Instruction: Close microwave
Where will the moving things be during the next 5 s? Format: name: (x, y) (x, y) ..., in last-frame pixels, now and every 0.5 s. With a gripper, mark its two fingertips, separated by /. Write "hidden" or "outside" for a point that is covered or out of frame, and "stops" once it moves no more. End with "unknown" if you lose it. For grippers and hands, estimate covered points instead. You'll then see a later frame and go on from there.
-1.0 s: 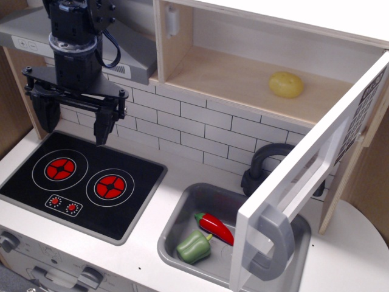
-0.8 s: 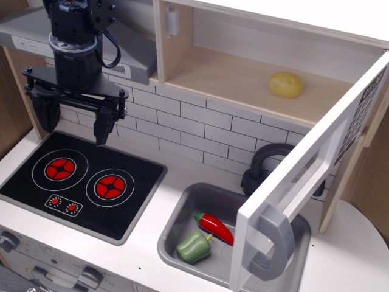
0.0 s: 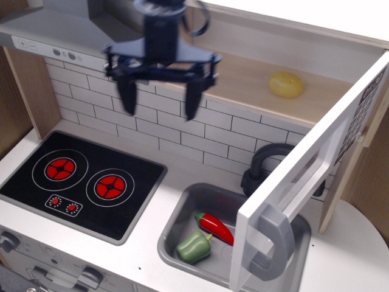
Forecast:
white microwave door: (313, 165) (313, 165) (313, 165) (313, 165) (303, 158) (283, 125) (263, 92) (263, 80) (264, 71) (265, 69) (267, 66)
black robot gripper: (131, 115)/(190, 120) (224, 82)/(296, 82) (320, 101)/(388, 102) (355, 158)/(388, 160) (314, 202)/(378, 204) (264, 171)/(322, 174) (215, 140)/(267, 144) (197, 117)/(246, 122) (198, 105)/(244, 111) (198, 99)/(244, 104) (199, 92)/(243, 98)

